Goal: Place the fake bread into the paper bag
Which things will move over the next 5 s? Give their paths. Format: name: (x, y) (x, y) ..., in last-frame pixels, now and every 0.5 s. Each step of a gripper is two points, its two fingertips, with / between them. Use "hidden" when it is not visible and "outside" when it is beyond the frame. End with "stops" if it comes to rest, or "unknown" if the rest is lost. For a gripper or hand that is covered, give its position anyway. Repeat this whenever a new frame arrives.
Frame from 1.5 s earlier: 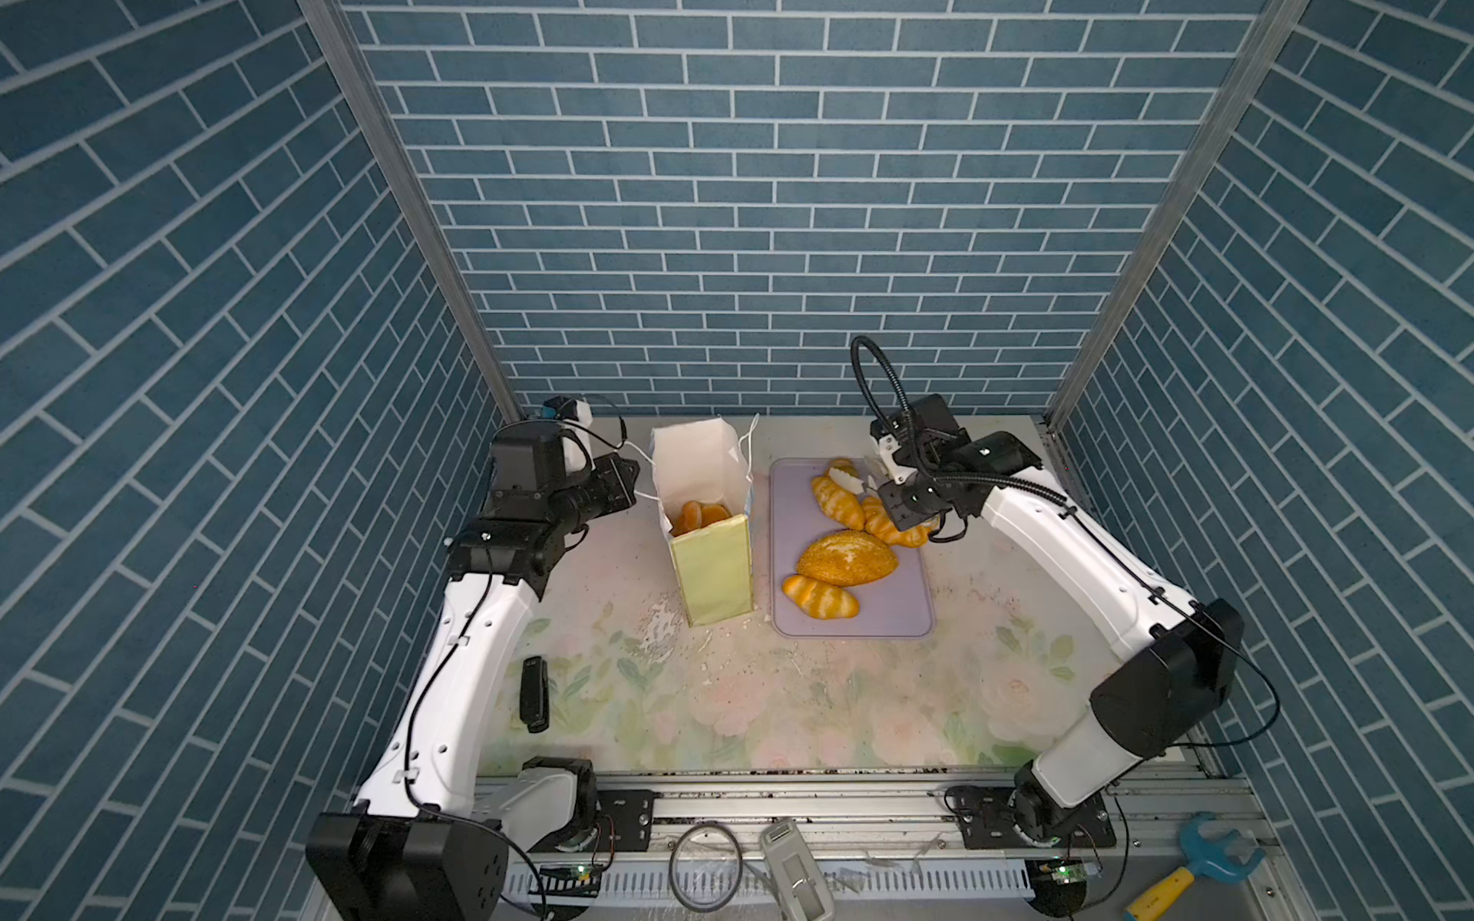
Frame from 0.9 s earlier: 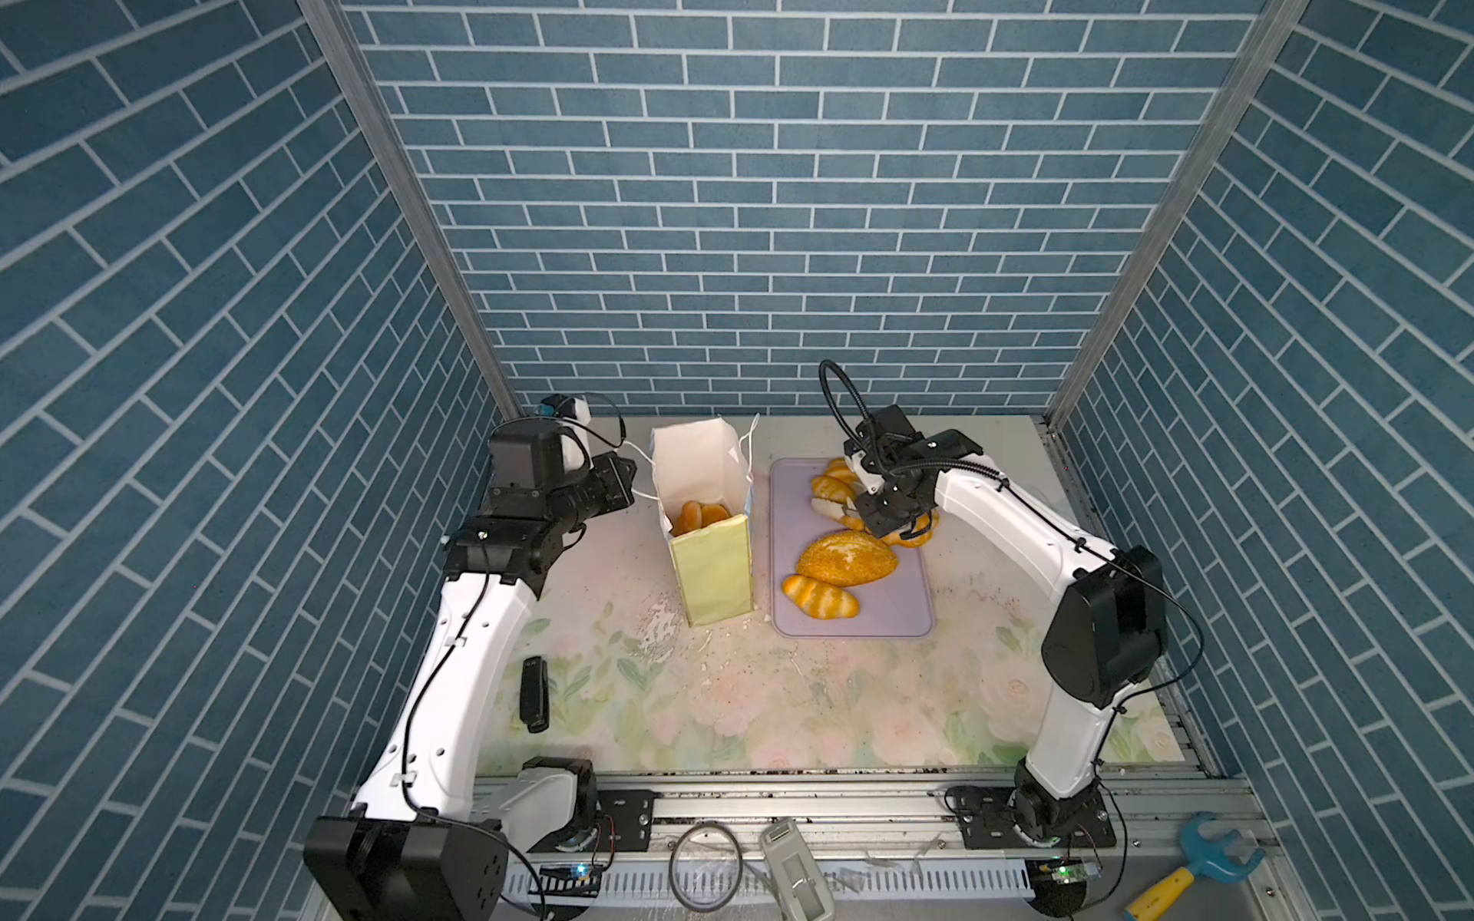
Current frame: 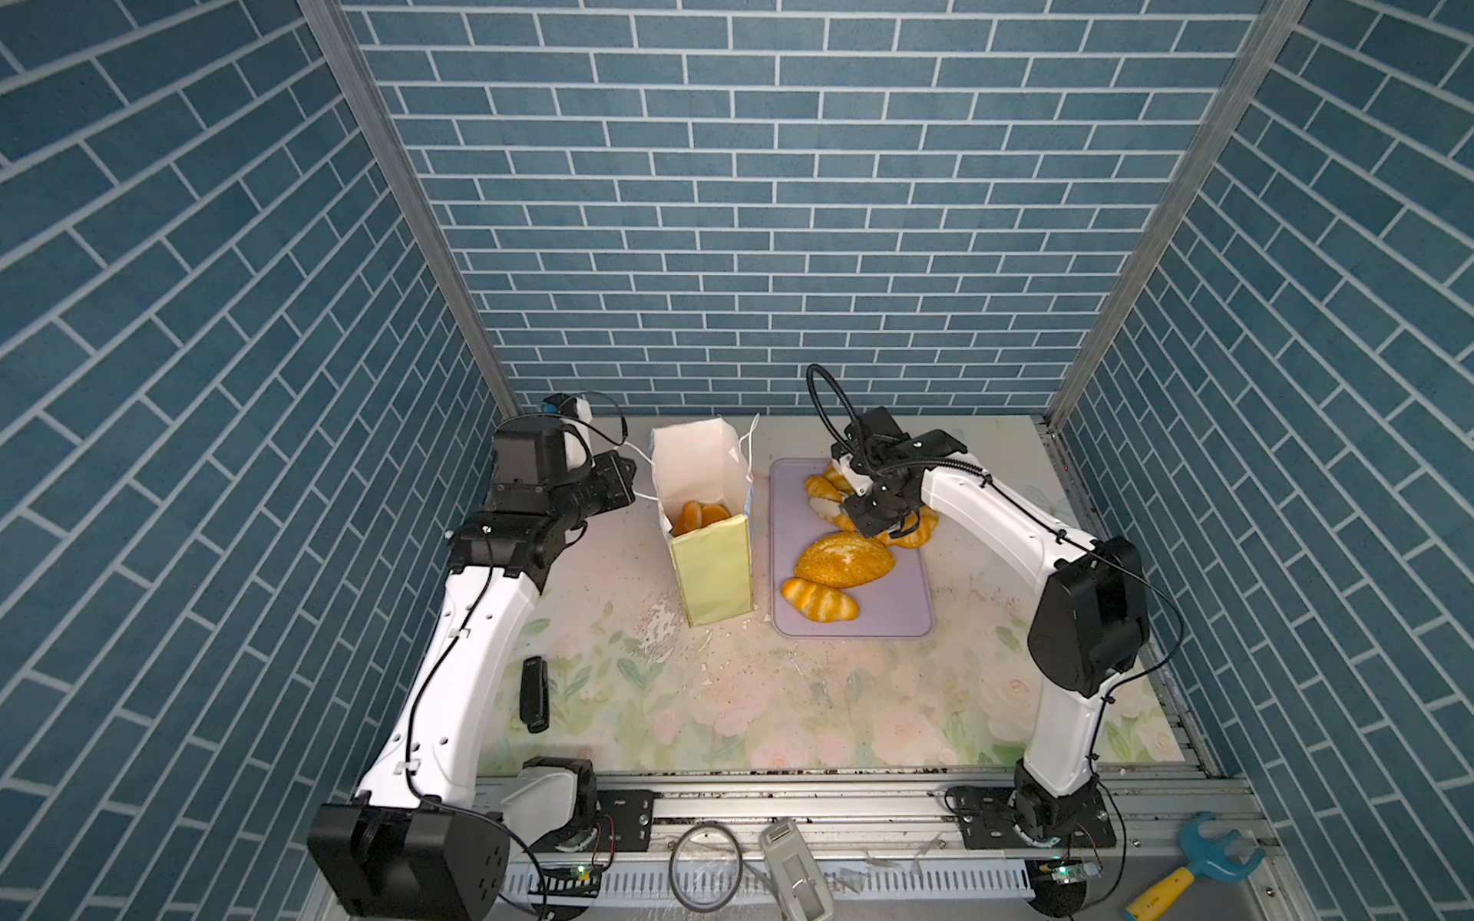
long striped bread roll: (831, 497) (778, 446) (725, 395) (687, 399) (700, 482) (711, 512) stops
robot's right gripper: (860, 524)/(872, 516) (855, 493)/(868, 486) (847, 430)/(860, 421) (763, 466)/(775, 453) (765, 498)/(780, 480) (762, 486)/(781, 463) (843, 421)/(869, 403) (895, 477)/(919, 468) (871, 501)/(895, 493) (858, 501)/(878, 495) (863, 508)/(879, 503)

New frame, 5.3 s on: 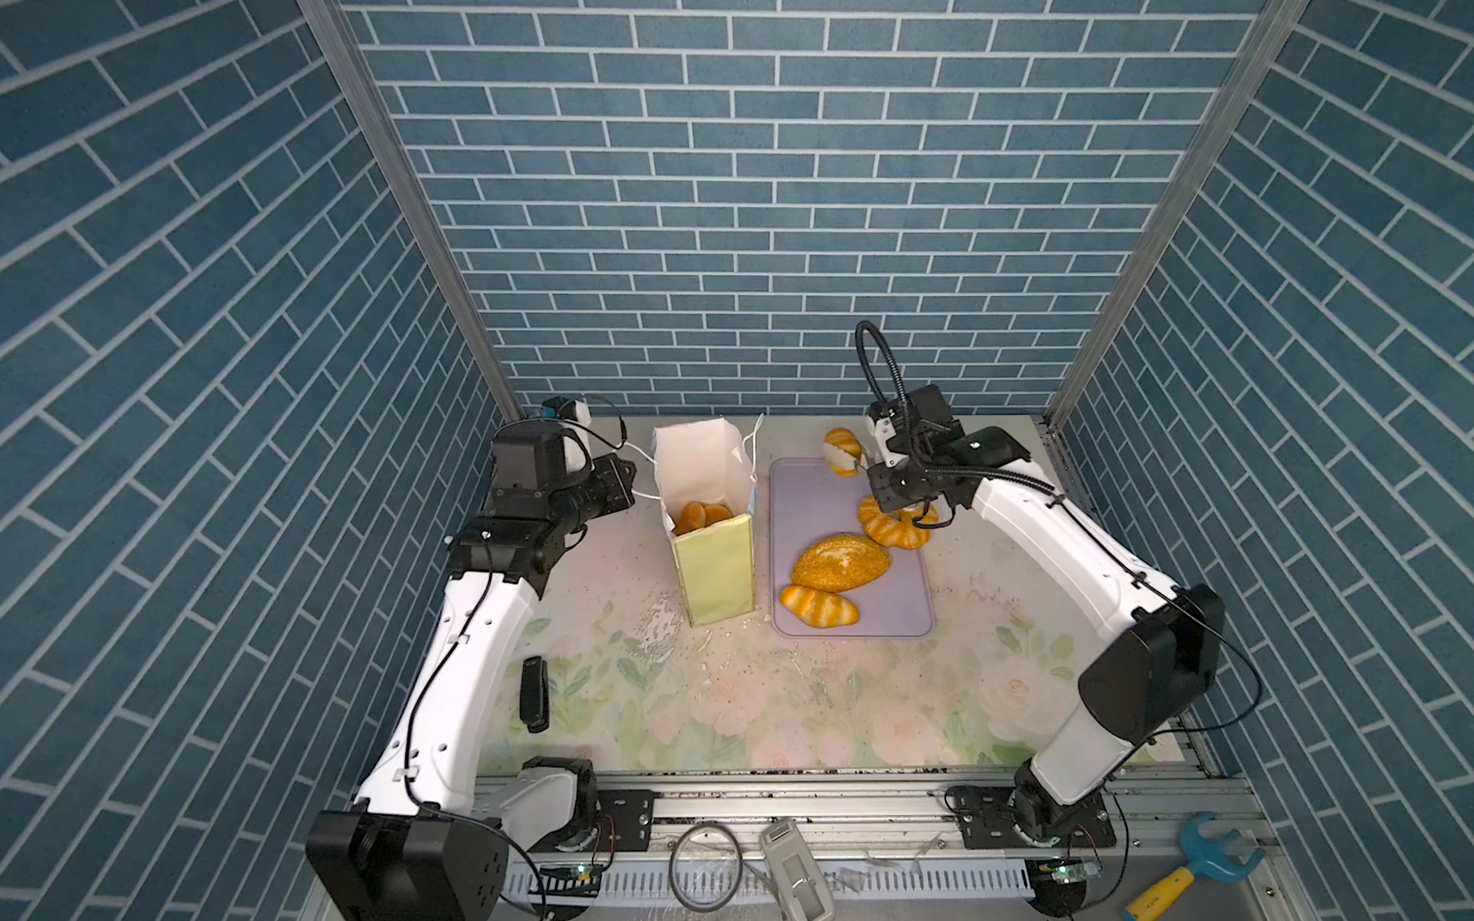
small croissant: (843, 449) (799, 382) (712, 382) (704, 415) (700, 450) (700, 474) (713, 504) (719, 516) stops
robot's right gripper: (877, 488)/(894, 483) (856, 441)/(873, 431) (793, 443)/(808, 428) (781, 467)/(795, 451) (771, 495)/(784, 478) (764, 512)/(782, 488) (770, 497)/(793, 467) (839, 449)/(871, 422) (954, 484)/(992, 476) (932, 543)/(966, 537) (914, 542)/(943, 537)

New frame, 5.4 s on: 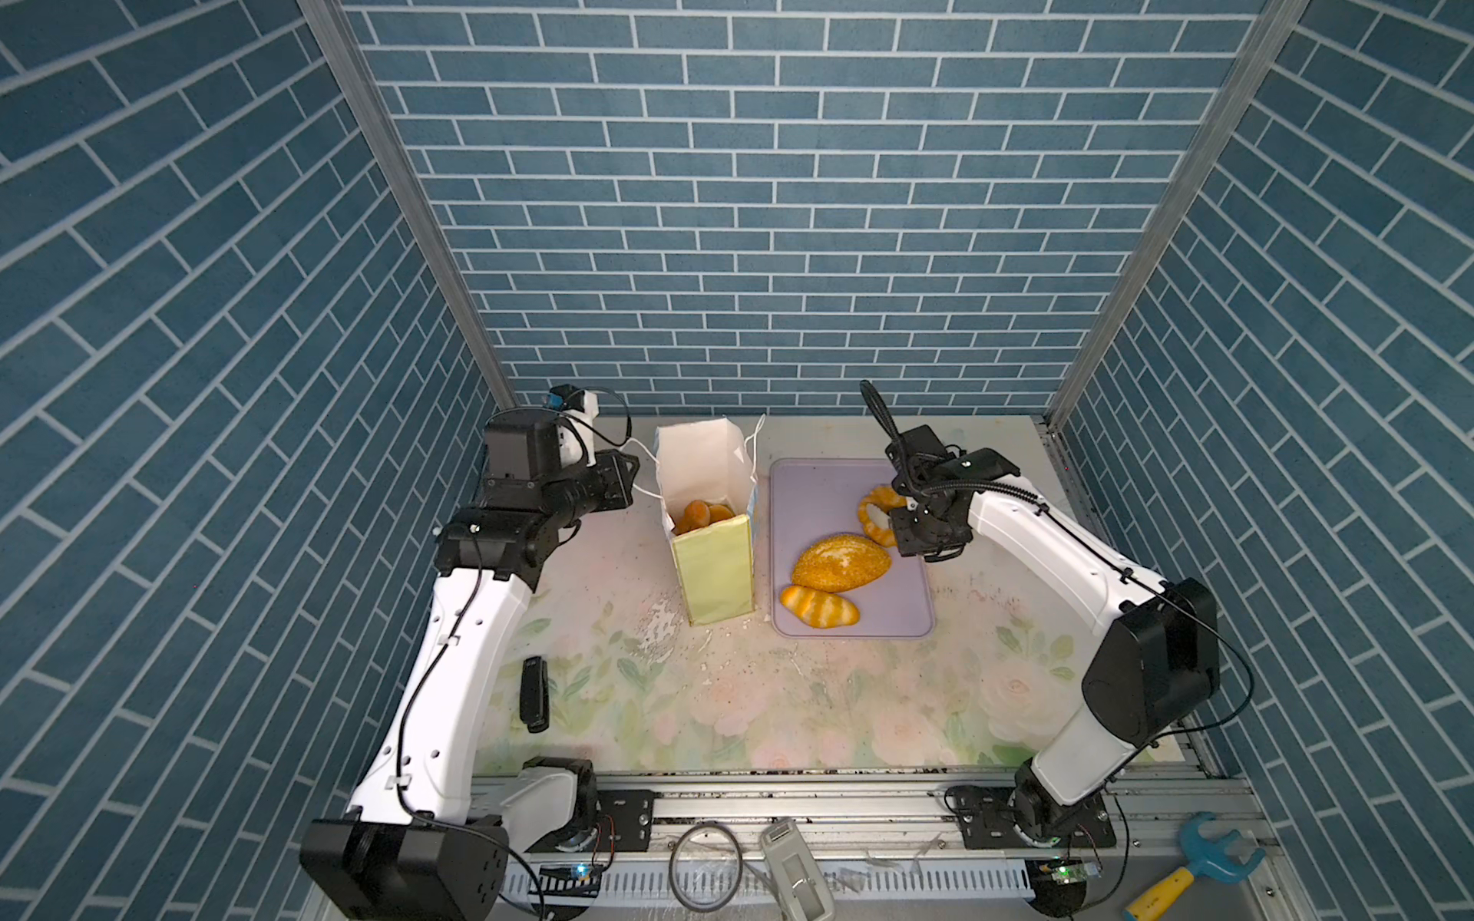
ring-shaped bread: (894, 516) (868, 509) (841, 511) (843, 511) (843, 510) (842, 509) (840, 509) (840, 502) (845, 484) stops
robot's right gripper: (904, 545)/(932, 540) (898, 558)/(918, 554) (881, 544)/(900, 540) (884, 545)/(909, 538) (886, 541)/(911, 536) (881, 549)/(903, 545) (885, 548)/(902, 545) (895, 534)/(910, 531) (906, 519)/(921, 516) (910, 512)/(925, 508) (914, 511)/(930, 507)

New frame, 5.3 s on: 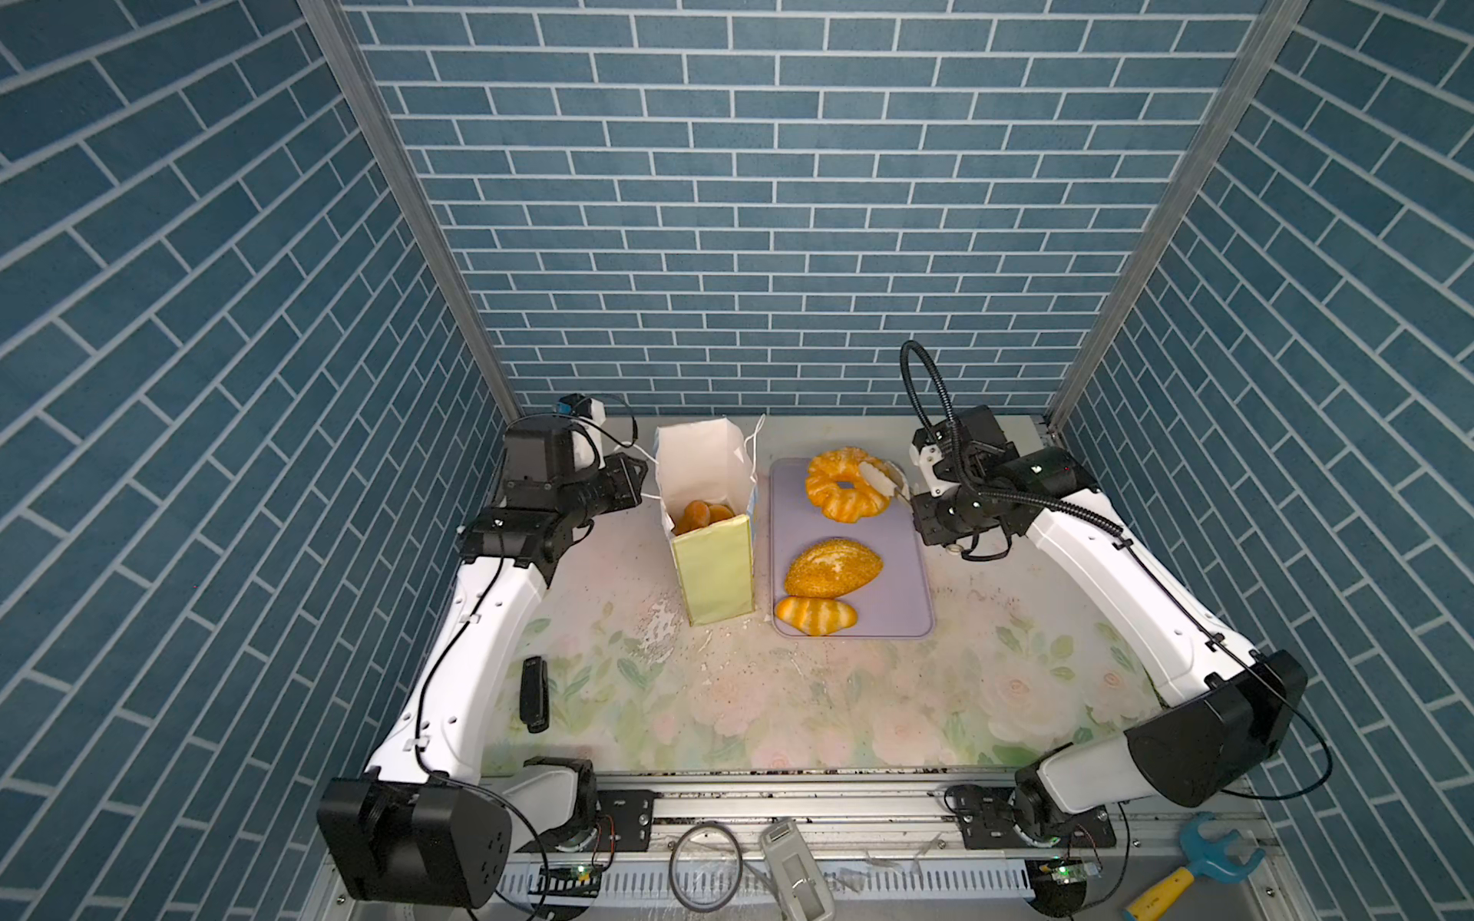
ring-shaped bread: (848, 484) (846, 464) (818, 428) (743, 417) (690, 454) (694, 455) (698, 456) (709, 449) (716, 451) (720, 455) (707, 484)
robot's right gripper: (917, 524)/(933, 520) (926, 521)/(942, 517) (921, 495)/(937, 488) (846, 462)/(860, 449) (803, 478)/(813, 462) (806, 479)/(816, 464) (809, 479)/(819, 463) (815, 474)/(826, 459) (823, 475)/(838, 452) (827, 476)/(841, 453) (842, 474)/(857, 451)

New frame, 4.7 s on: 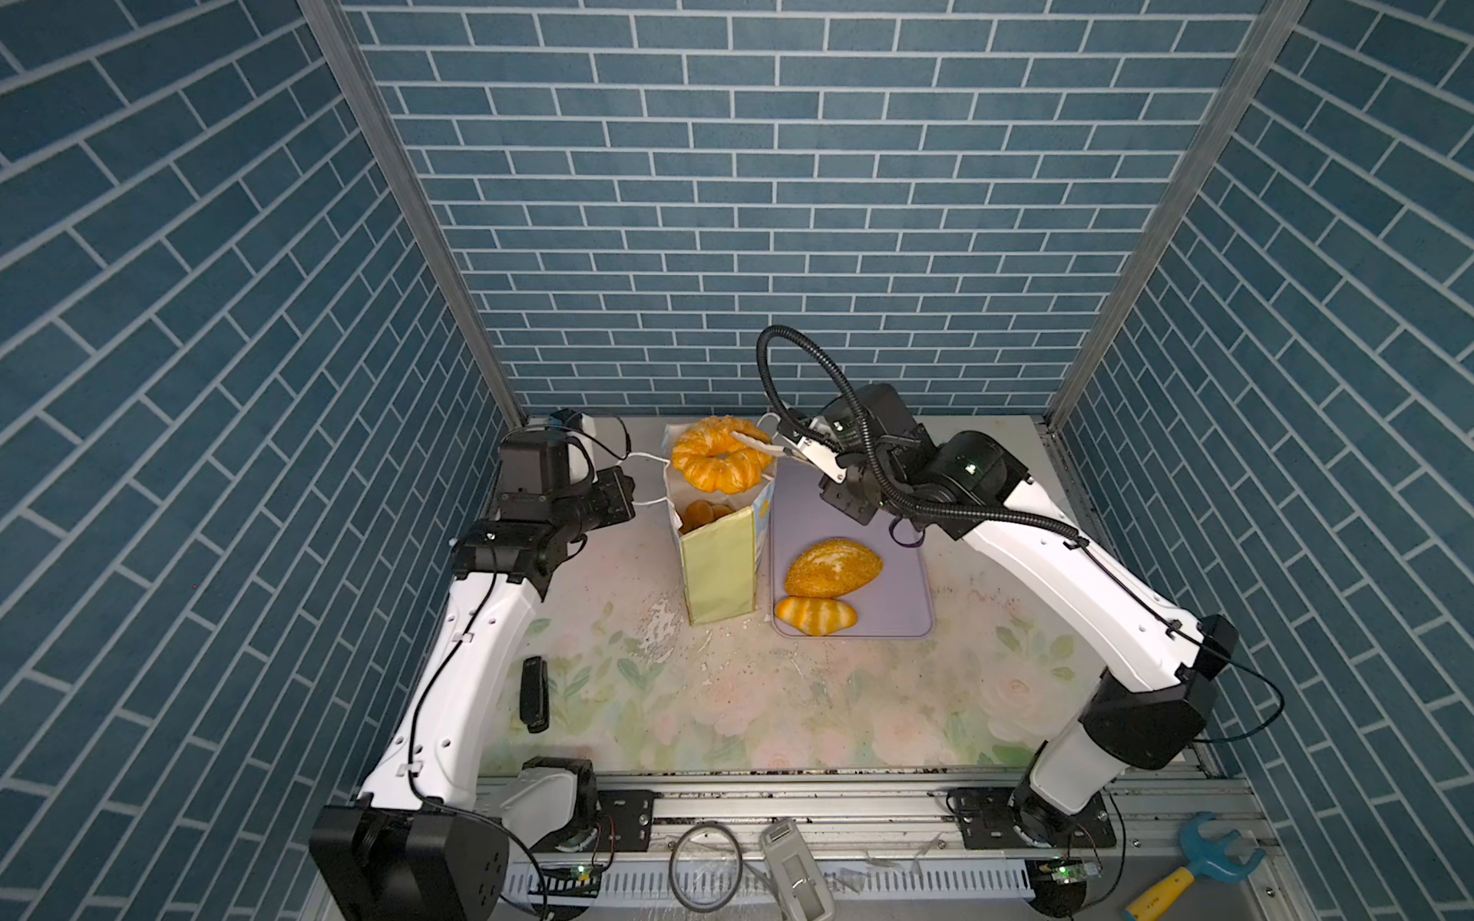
ring-shaped bread: (721, 456) (698, 502) stops
oval bread loaf: (834, 569) (834, 569) (834, 569) (834, 569) (834, 569) (834, 569) (834, 569) (828, 552) (835, 534) stops
robot's right gripper: (834, 474)/(849, 452) (840, 475)/(855, 452) (831, 464)/(846, 441) (875, 489)/(891, 468) (926, 541)/(945, 527) (890, 563)/(908, 551) (891, 568)/(911, 554) (889, 575)/(909, 561) (898, 540)/(919, 529) (899, 536)/(920, 522) (886, 552)/(909, 536)

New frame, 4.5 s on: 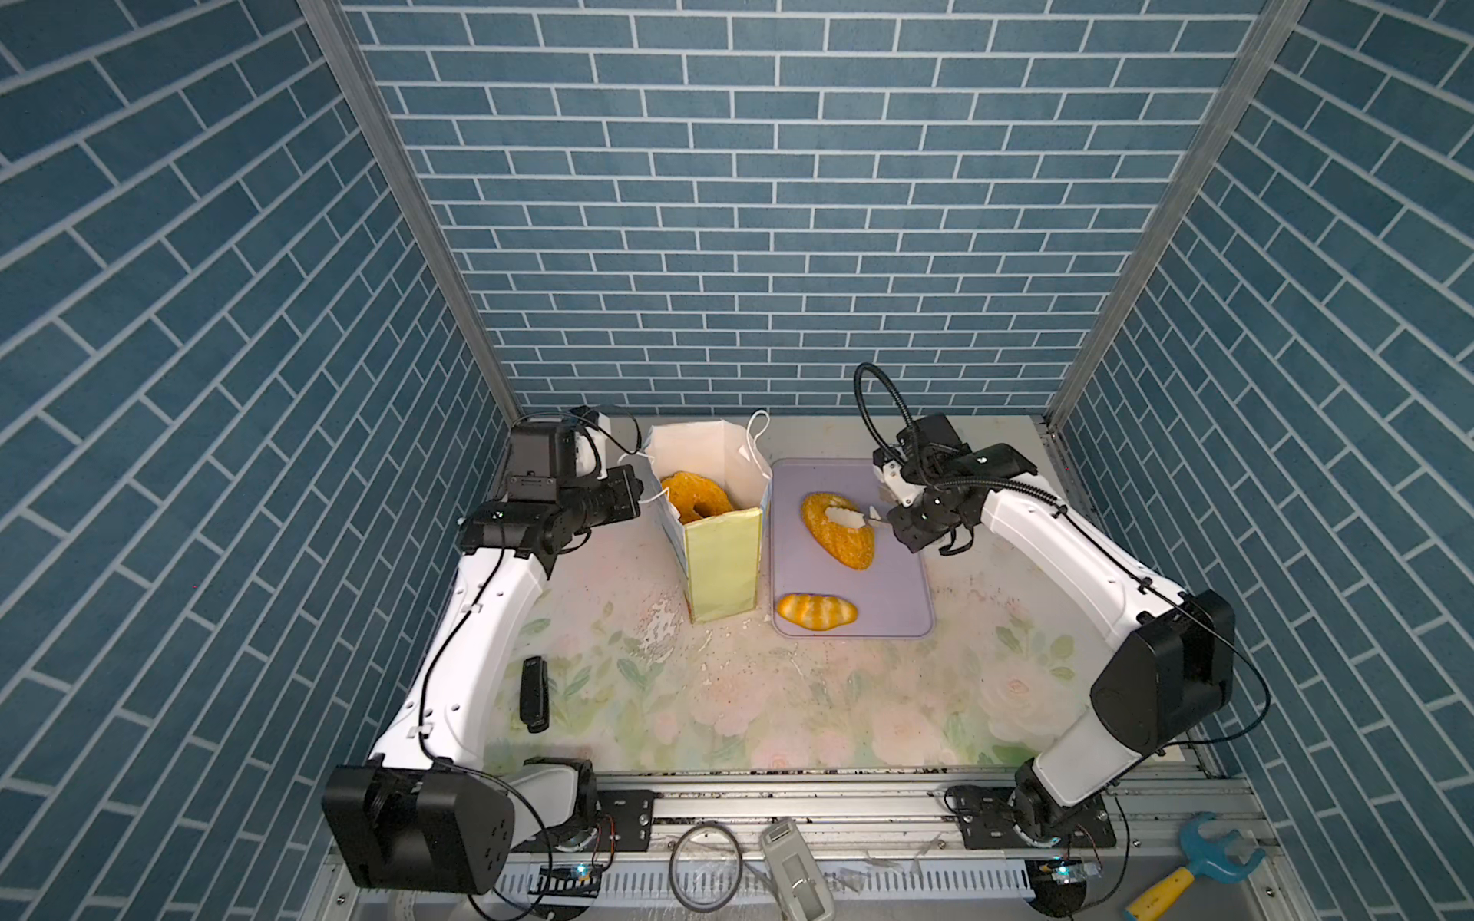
oval bread loaf: (838, 530) (838, 530) (842, 527) (846, 523) (848, 523) (853, 512) (858, 446) (824, 383) (772, 404) (720, 438) (695, 461)
robot's right gripper: (899, 536)/(920, 522) (886, 552)/(909, 536) (879, 560)/(904, 544) (884, 561)/(903, 550) (887, 559)/(905, 548) (891, 553)/(909, 543) (904, 508)/(924, 497) (886, 450)/(908, 435) (812, 439)/(831, 417) (765, 487)/(781, 465) (774, 517)/(792, 494)

